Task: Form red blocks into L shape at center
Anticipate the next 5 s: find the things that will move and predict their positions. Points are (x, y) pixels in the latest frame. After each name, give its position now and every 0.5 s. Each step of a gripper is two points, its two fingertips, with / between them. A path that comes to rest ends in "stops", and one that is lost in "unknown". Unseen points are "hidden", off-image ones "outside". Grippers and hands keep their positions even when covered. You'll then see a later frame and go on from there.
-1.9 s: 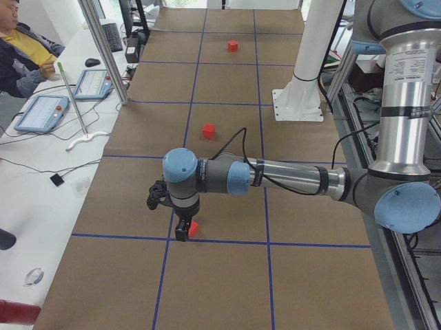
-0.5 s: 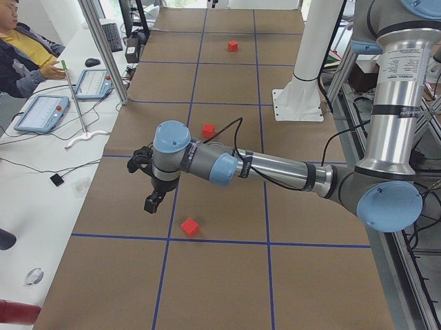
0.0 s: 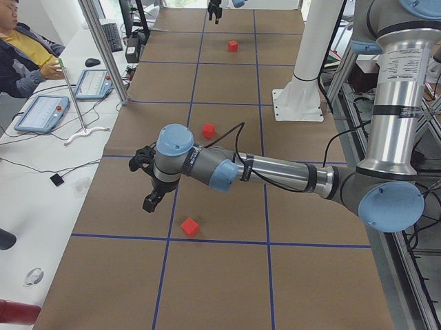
red cube: (233, 46) (233, 46) (233, 46) (233, 46) (232, 47) (231, 48) (222, 56) (221, 71) (224, 88) (226, 100) (226, 101)
robot's right gripper: (216, 26)/(210, 22) (231, 39)/(226, 35) (235, 44)/(229, 39) (235, 46)/(229, 41) (236, 47)/(230, 42) (234, 48)/(230, 45) (223, 56)/(220, 53) (221, 75)/(221, 72) (225, 96)/(225, 91) (226, 102)/(226, 96) (226, 101)/(227, 96)

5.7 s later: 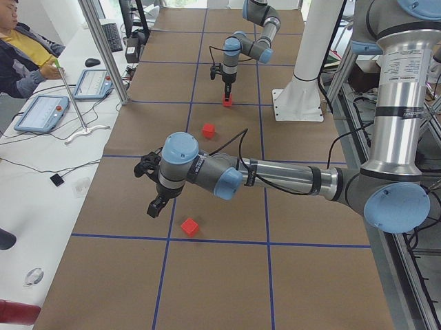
robot's left gripper: (156, 214)/(172, 195) (156, 214)/(172, 195) (156, 214)/(173, 195) (155, 209)/(172, 191) (163, 168)/(178, 153) (183, 133)/(194, 119) (198, 126)/(207, 114) (200, 131)/(206, 120) (204, 135)/(209, 123) stops
robot's right gripper: (227, 102)/(228, 97) (228, 103)/(229, 97) (229, 104)/(229, 95) (219, 95)/(221, 85) (200, 65)/(200, 57) (195, 41)/(193, 33) (202, 23)/(198, 17) (206, 20)/(201, 13) stops

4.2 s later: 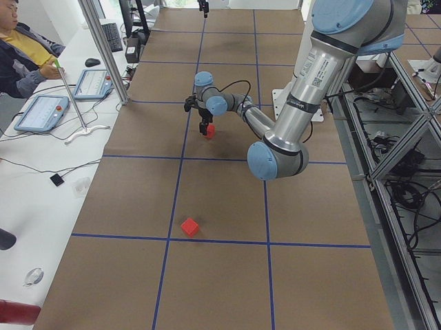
red cube: (208, 131) (208, 131) (208, 131) (208, 122) (207, 113) (206, 103) (210, 101) (214, 101) (219, 100) stops
robot's left gripper: (205, 135)/(210, 123) (206, 134)/(210, 124) (206, 134)/(210, 124) (206, 134)/(209, 127) (203, 124)/(206, 118) (204, 105)/(206, 99) (211, 101)/(213, 96) (216, 101)/(217, 95) stops

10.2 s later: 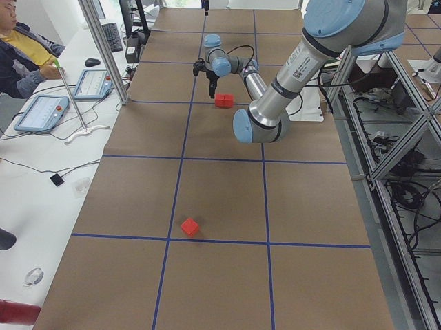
robot's left gripper: (212, 99)/(215, 88) (196, 127)/(203, 115) (182, 165)/(194, 151) (189, 209)/(202, 194) (196, 232)/(209, 216) (192, 233)/(205, 217) (184, 235)/(197, 218) (183, 236)/(197, 219) stops
robot's right gripper: (207, 17)/(203, 10) (208, 13)/(206, 6) (216, 5)/outside stops

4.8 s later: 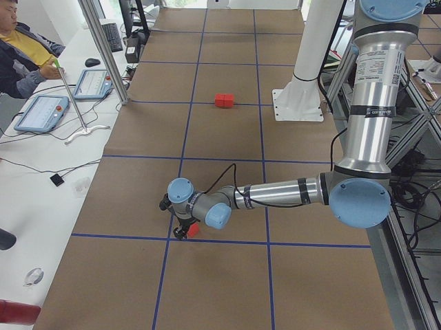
red cube: (191, 229) (188, 217) (184, 206) (181, 194) (176, 166) (182, 146) (189, 128) (197, 119) (206, 109) (212, 104) (217, 103)
robot's left gripper: (185, 236)/(198, 221) (186, 235)/(197, 221) (188, 230)/(196, 221) (178, 198)/(187, 190) (166, 166)/(177, 161) (173, 143)/(183, 140) (182, 128)/(193, 128) (192, 112)/(202, 112) (202, 108)/(211, 108) (209, 105)/(218, 104) (214, 104)/(222, 103)

